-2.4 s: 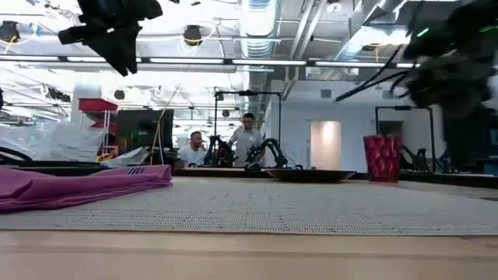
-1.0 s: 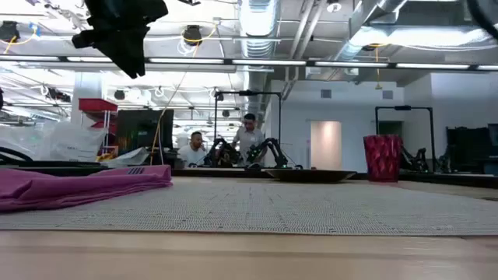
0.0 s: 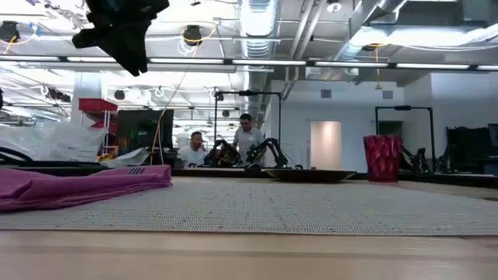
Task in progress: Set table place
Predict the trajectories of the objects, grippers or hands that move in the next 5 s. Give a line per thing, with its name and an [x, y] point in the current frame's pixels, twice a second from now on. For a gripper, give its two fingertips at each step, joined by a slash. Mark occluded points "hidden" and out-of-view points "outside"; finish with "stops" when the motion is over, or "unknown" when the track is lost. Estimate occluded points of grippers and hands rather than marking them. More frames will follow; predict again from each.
left gripper: [135, 76]/[145, 72] [134, 74]/[144, 70] [145, 69]/[155, 63] [167, 93]/[177, 87] [186, 103]/[197, 97] [192, 98]/[203, 91] [191, 98]/[202, 91] [190, 99]/[201, 93] [192, 99]/[202, 92] [195, 98]/[205, 92] [199, 99]/[209, 93]

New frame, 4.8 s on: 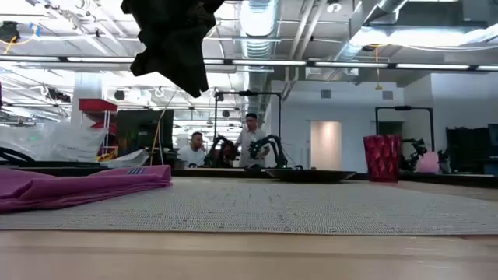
metal table knife: hidden hidden hidden hidden hidden [461, 203] [453, 202] [451, 202] [453, 202] [453, 201] [448, 201]
beige woven placemat: [253, 206] [253, 206] [253, 206] [253, 206] [253, 206] [241, 202] stops
folded magenta napkin: [72, 187] [72, 187] [72, 187] [72, 187] [72, 187] [63, 184] stops
metal fork: [124, 172] [124, 172] [124, 172] [124, 172] [124, 172] [102, 171] [93, 171] [92, 171] [95, 171] stops
left gripper: [195, 98]/[205, 92] [206, 102]/[216, 95] [219, 107]/[230, 100] [217, 109]/[227, 102] [215, 110]/[225, 104] [214, 110]/[224, 104] [230, 106]/[238, 99] [252, 167]/[259, 163] [269, 193]/[276, 190] [275, 198]/[282, 194] [275, 198]/[282, 194]
right gripper: outside outside [489, 197]/[496, 198] outside outside [495, 204]/[496, 205] [456, 199]/[465, 200] [415, 179]/[424, 179] [406, 175]/[415, 175] [409, 180]/[418, 180] [399, 190]/[405, 190]

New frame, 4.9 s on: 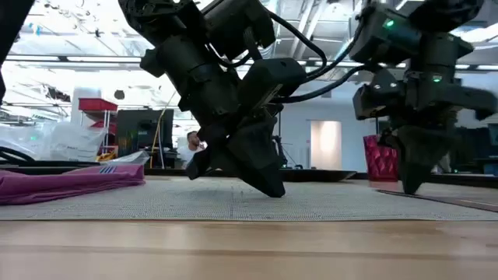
metal table knife: [449, 201] [445, 201] [445, 201] [445, 201] [445, 201] [437, 199] [433, 198] stops
beige woven placemat: [237, 201] [237, 201] [237, 201] [237, 201] [237, 201] [221, 204] [211, 205] stops
folded magenta napkin: [61, 184] [61, 184] [61, 184] [61, 184] [61, 184] [52, 185] [45, 185] stops
metal fork: [97, 171] [97, 171] [97, 171] [97, 171] [97, 171] [72, 172] [55, 172] [50, 171] stops
left gripper: [275, 198]/[282, 194] [275, 198]/[282, 194] [275, 198]/[282, 194] [275, 198]/[282, 194] [275, 198]/[282, 194] [276, 197]/[283, 194] [273, 197]/[281, 194] [266, 197]/[274, 195] [261, 198]/[268, 195] stops
right gripper: [406, 194]/[412, 194] [371, 174]/[377, 174] [383, 178]/[389, 178] [395, 182]/[401, 183] [381, 193]/[388, 194] [365, 182]/[372, 182] [355, 177]/[361, 177] [352, 182]/[358, 183] [348, 186]/[354, 186] [335, 180]/[342, 181] [355, 164]/[361, 165]

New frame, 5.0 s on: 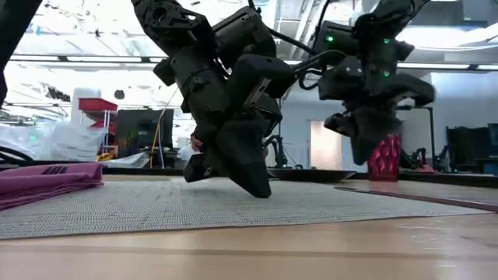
metal table knife: [430, 199] [430, 199] [428, 199] [425, 199] [423, 198] [424, 198] [424, 198] [423, 198] [406, 196] [402, 195] [398, 195]
right gripper: [355, 164]/[361, 165] [381, 175]/[391, 176] [380, 180]/[389, 181] [378, 184]/[386, 186] [377, 189]/[384, 191] [400, 189]/[409, 191] [420, 187]/[430, 188] [422, 192]/[431, 194] [363, 177]/[370, 178] [375, 185]/[382, 187] [376, 186]/[383, 188]

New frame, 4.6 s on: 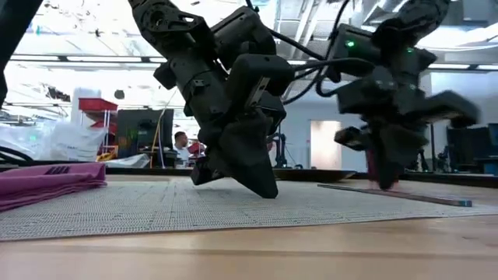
metal table knife: [402, 195] [397, 195] [392, 195] [387, 195] [385, 195] [373, 194] [375, 194] [376, 195] [376, 195] [376, 194] [370, 194]
right gripper: [381, 188]/[388, 190] [374, 186]/[382, 187] [367, 183]/[375, 185] [370, 184]/[378, 185] [395, 191]/[405, 192] [357, 178]/[366, 179] [307, 168]/[314, 170] [303, 188]/[310, 190] [293, 185]/[300, 187] [297, 182]/[303, 184] [288, 187]/[295, 188]

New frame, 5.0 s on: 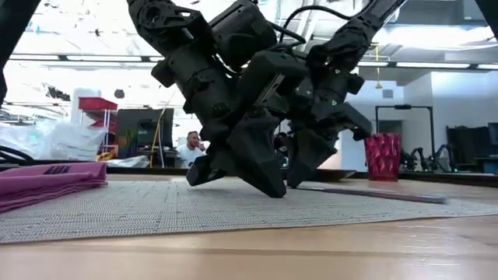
metal table knife: [370, 194] [360, 192] [347, 190] [343, 190] [341, 190] [341, 190] [340, 191] [381, 197] [412, 201] stops
beige woven placemat: [216, 208] [216, 208] [216, 208] [216, 208] [216, 208] [216, 208] [217, 210] [235, 217] [249, 222] stops
folded magenta napkin: [44, 184] [44, 184] [44, 184] [44, 184] [44, 184] [44, 184] [42, 183] [54, 186] [63, 188] stops
metal fork: [49, 171] [49, 171] [49, 171] [49, 171] [49, 171] [48, 171] [43, 172] [71, 172] [93, 173] stops
left gripper: [276, 198]/[284, 194] [277, 198]/[285, 194] [277, 198]/[285, 194] [277, 198]/[285, 194] [278, 198]/[285, 194] [222, 130]/[230, 128] [148, 86]/[155, 84] [121, 79]/[127, 78] [87, 75]/[94, 75] [37, 68]/[44, 68] outside
right gripper: [288, 187]/[295, 188] [287, 185]/[294, 186] [288, 184]/[295, 185] [306, 179]/[312, 180] [327, 173]/[333, 174] [326, 172]/[332, 173] [326, 184]/[333, 185] [370, 191]/[377, 192] [402, 162]/[409, 163] [402, 93]/[408, 95] [409, 79]/[415, 80]

